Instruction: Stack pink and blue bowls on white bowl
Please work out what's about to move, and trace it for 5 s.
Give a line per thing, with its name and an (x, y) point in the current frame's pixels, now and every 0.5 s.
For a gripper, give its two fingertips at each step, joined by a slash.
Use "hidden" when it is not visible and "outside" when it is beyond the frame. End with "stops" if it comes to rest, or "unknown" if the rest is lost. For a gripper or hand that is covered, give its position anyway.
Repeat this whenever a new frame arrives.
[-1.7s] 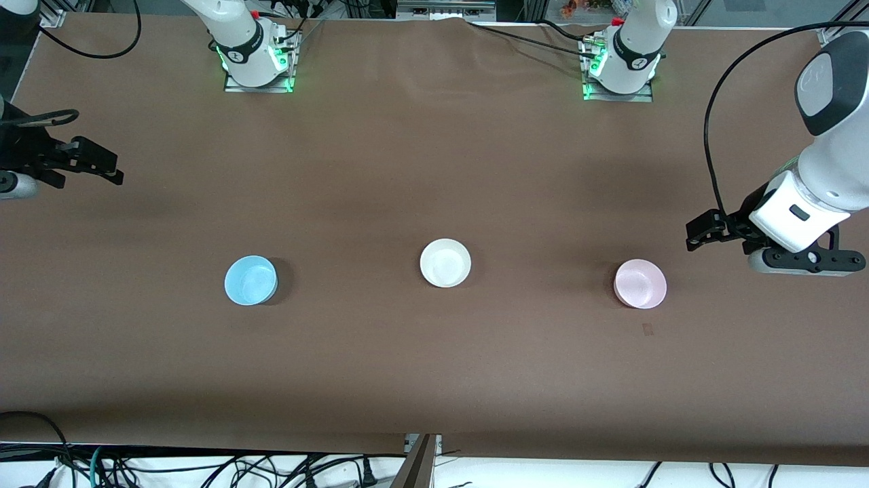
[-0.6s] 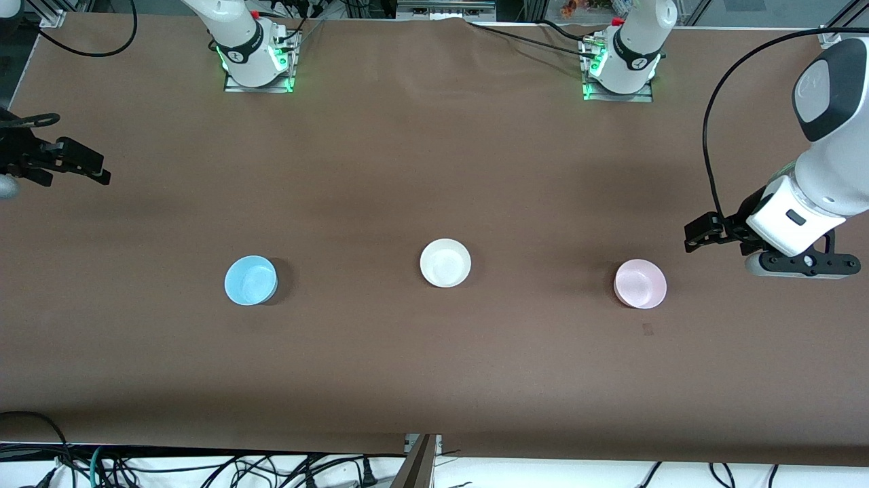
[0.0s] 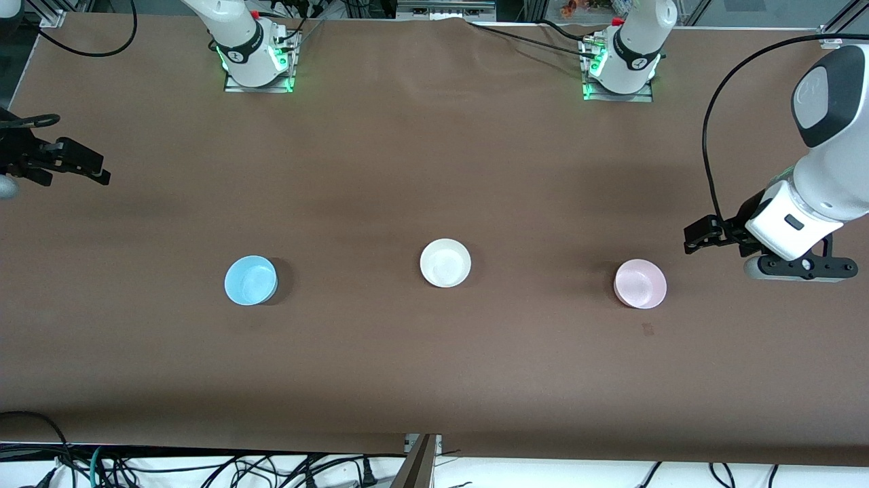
robot's left gripper: (687, 249)/(738, 251) (684, 251)/(734, 253) (684, 250)/(734, 252) (696, 238)/(747, 239) (722, 225)/(775, 227) (716, 224)/(768, 227) (691, 244)/(740, 246) (656, 257)/(700, 258) (610, 272)/(648, 272) (602, 278)/(639, 279) (592, 282)/(627, 284)

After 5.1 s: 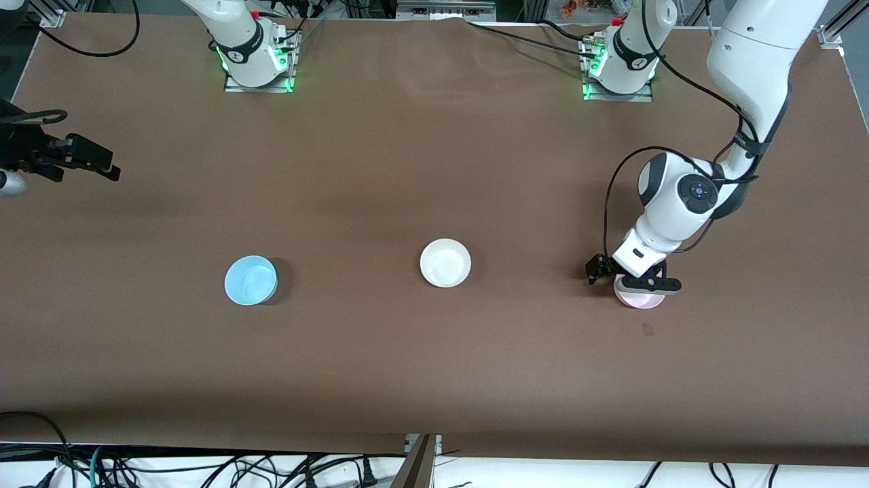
pink bowl: (639, 283) (639, 283) (639, 283) (640, 284) (640, 285) (641, 286) (639, 286) (630, 282) (620, 277) (579, 256) (546, 245)
robot's left gripper: (591, 282)/(625, 284) (590, 281)/(625, 285) (599, 283)/(631, 287) (603, 284)/(630, 287) (606, 285)/(623, 286) (613, 286)/(616, 286) (615, 289)/(617, 289) (615, 292)/(616, 292) (590, 276)/(591, 276) (548, 259)/(549, 259) (514, 249)/(515, 248)

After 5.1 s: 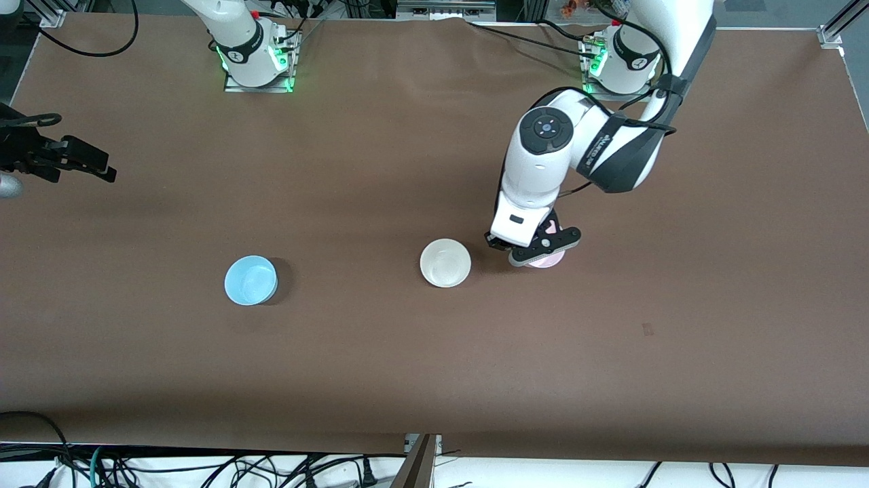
pink bowl: (542, 244) (512, 245) (482, 245) (464, 243) (454, 248) (456, 252) (454, 254) (452, 256) (449, 260) stops
robot's left gripper: (510, 250)/(511, 249) (470, 256)/(472, 255) (452, 258)/(453, 257) (438, 257)/(439, 257) (429, 263)/(430, 263) (434, 268)/(435, 267) (431, 267)/(432, 266) (430, 268)/(433, 266) (425, 270)/(435, 262) (425, 271)/(436, 263) (447, 262)/(458, 253)
robot's right gripper: (60, 177)/(111, 177) (60, 177)/(111, 177) (60, 177)/(111, 177) (60, 177)/(111, 177) (60, 177)/(111, 177) (60, 177)/(111, 177) (60, 177)/(111, 177) (60, 177)/(111, 177) (60, 177)/(111, 177) (63, 188)/(113, 188) (107, 220)/(152, 221)

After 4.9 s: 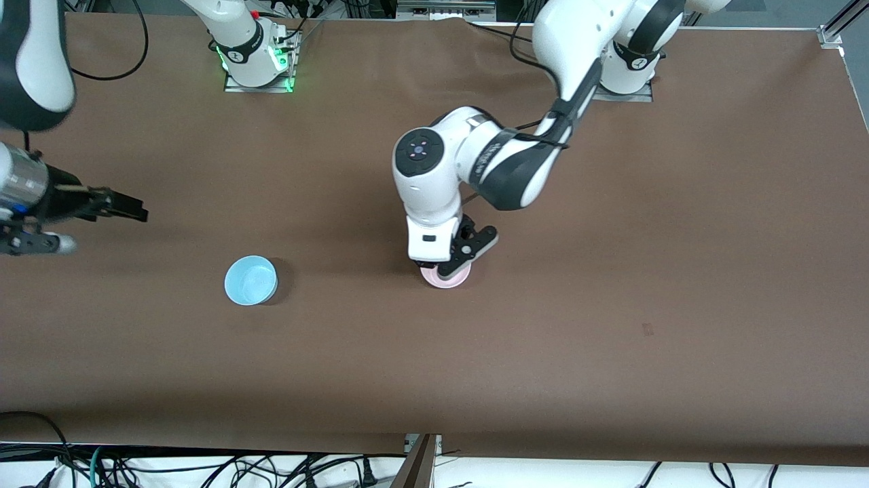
blue bowl: (251, 281) (251, 281) (251, 281) (251, 281) (255, 283) (283, 290) (371, 272) (428, 254) (444, 253) stops
robot's left gripper: (441, 263)/(452, 255) (491, 252)/(505, 244) (562, 238)/(578, 232) (631, 234)/(649, 231) (695, 239)/(715, 239) (757, 242)/(780, 243) (759, 238)/(785, 239) (753, 219)/(778, 222) (745, 207)/(772, 210) stops
robot's right gripper: (98, 216)/(144, 216) (154, 263)/(194, 263) (199, 289)/(235, 288) (216, 286)/(243, 286) (227, 285)/(237, 285) (256, 289)/(256, 289) (346, 270)/(346, 270) (418, 239)/(419, 239) (420, 243)/(421, 243) stops

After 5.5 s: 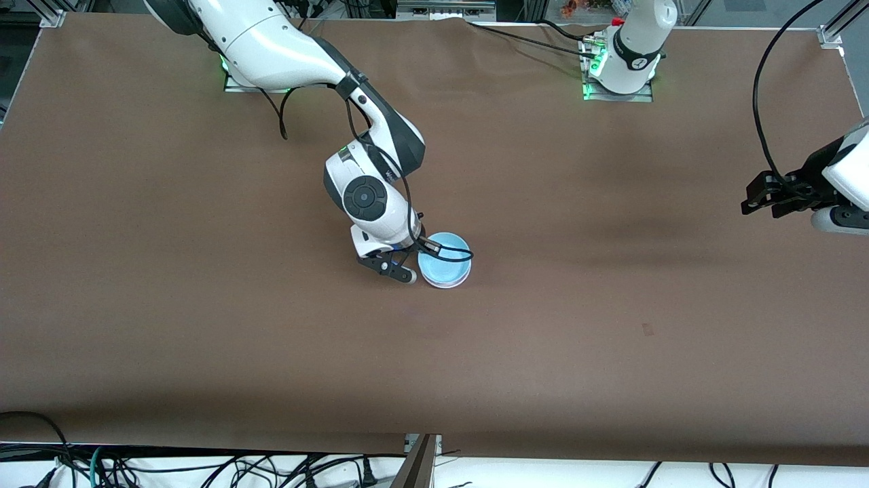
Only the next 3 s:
robot's right gripper: (423, 249)/(423, 249) (414, 246)/(431, 253) (384, 265)/(415, 279) (264, 269)/(303, 288) (112, 211)/(162, 222) (84, 193)/(138, 197) (76, 191)/(131, 195)

